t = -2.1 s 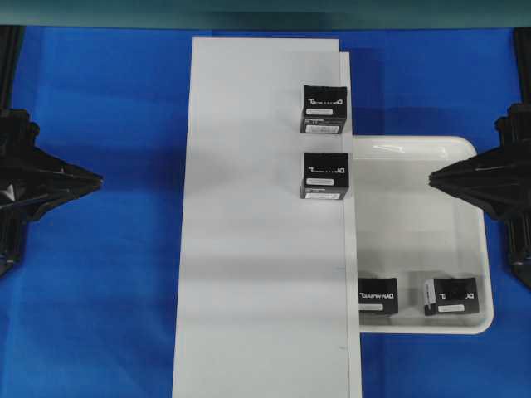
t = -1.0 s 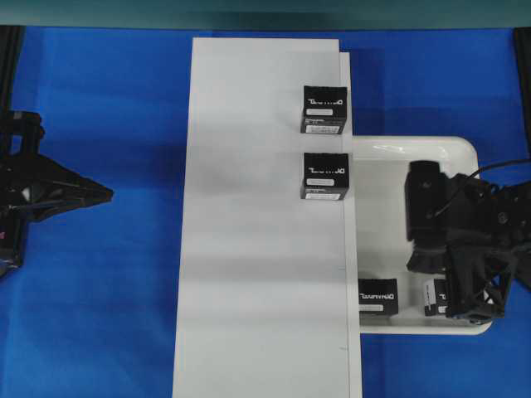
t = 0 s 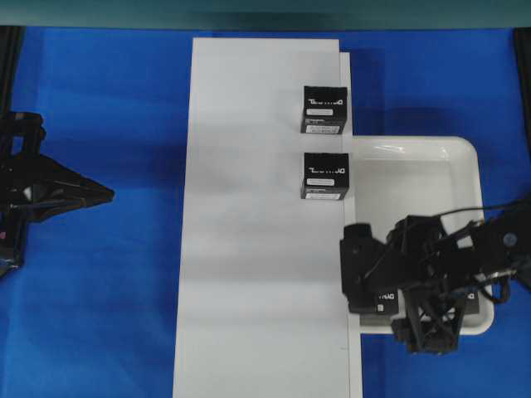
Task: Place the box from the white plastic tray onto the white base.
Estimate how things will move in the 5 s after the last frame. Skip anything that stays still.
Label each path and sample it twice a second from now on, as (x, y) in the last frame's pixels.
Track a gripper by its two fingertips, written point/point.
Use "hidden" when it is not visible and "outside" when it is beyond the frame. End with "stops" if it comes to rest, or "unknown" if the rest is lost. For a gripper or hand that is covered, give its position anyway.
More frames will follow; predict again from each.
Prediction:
black Dynamixel box: (377, 297) (377, 297) (378, 295) (379, 293) (390, 287) (400, 259) (386, 243) (350, 238) (336, 240) (330, 244) (328, 248)
robot's right gripper: (397, 335)/(390, 270) (380, 331)/(375, 270) (374, 327)/(371, 267) (375, 315)/(373, 277) (391, 312)/(389, 275) (408, 277)/(409, 237) (392, 267)/(394, 226) (343, 261)/(346, 219) (325, 266)/(325, 226) (326, 270)/(325, 231) (323, 275)/(322, 236)

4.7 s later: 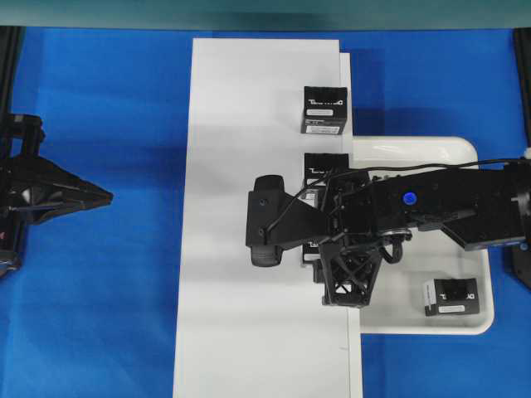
robot's left gripper: (104, 202)/(104, 202) (105, 203)/(105, 203) (104, 204)/(104, 204) (104, 205)/(104, 205) (104, 205)/(104, 205) (105, 206)/(105, 206) (87, 207)/(87, 207) (75, 200)/(75, 200) stops
robot's right gripper: (322, 273)/(322, 233) (324, 276)/(323, 236) (323, 276)/(322, 237) (323, 276)/(323, 237) (326, 282)/(326, 220) (316, 279)/(317, 216) (309, 266)/(309, 192) (356, 256)/(349, 178) (438, 245)/(426, 168) (477, 243)/(462, 168) (483, 243)/(467, 169)

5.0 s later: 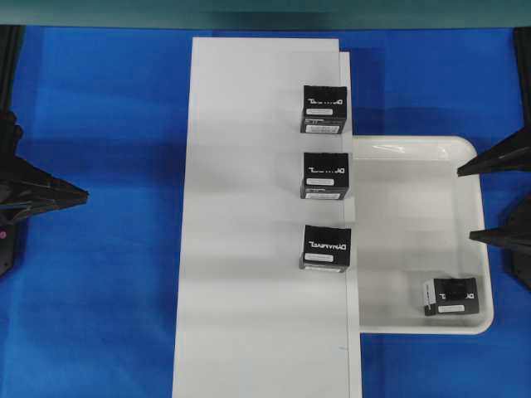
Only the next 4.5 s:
robot's left gripper: (74, 201)/(74, 201) (60, 197)/(60, 197) (53, 191)/(53, 191) (62, 192)/(62, 192) (61, 194)/(61, 194) (50, 198)/(50, 198) (52, 200)/(52, 200) (51, 200)/(51, 200) (53, 197)/(53, 197) (54, 197)/(54, 197)
robot's right gripper: (483, 243)/(467, 169) (488, 246)/(472, 173) (510, 241)/(493, 169) (508, 242)/(492, 170) (516, 240)/(498, 167) (514, 241)/(496, 169) (517, 244)/(498, 172) (519, 249)/(499, 177) (520, 250)/(499, 178) (525, 246)/(505, 174)

